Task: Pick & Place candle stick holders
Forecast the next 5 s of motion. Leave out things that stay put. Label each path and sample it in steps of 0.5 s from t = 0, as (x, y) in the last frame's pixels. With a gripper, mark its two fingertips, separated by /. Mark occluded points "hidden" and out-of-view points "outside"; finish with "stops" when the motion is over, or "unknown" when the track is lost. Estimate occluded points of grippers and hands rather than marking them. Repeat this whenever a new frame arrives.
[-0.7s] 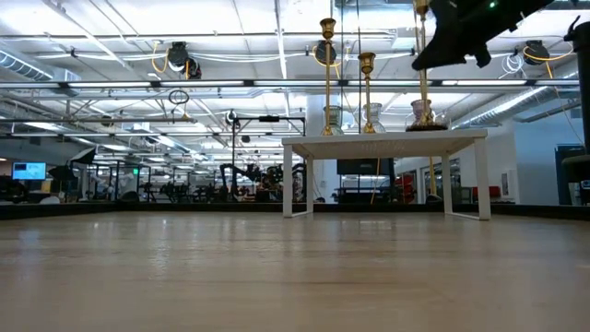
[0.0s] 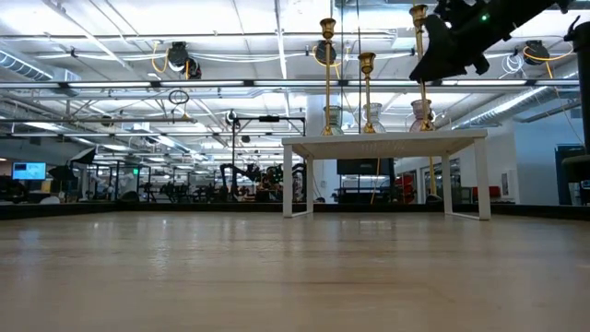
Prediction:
robot's left gripper: outside outside (155, 12)/(154, 9) (135, 29)/(129, 25) (151, 54)/(147, 53) (159, 82)/(157, 80) stops
robot's right gripper: (416, 83)/(422, 85) (450, 75)/(455, 80) (486, 39)/(471, 53) (515, 21)/(489, 38) (510, 54)/(483, 65) (513, 78)/(486, 85) stops

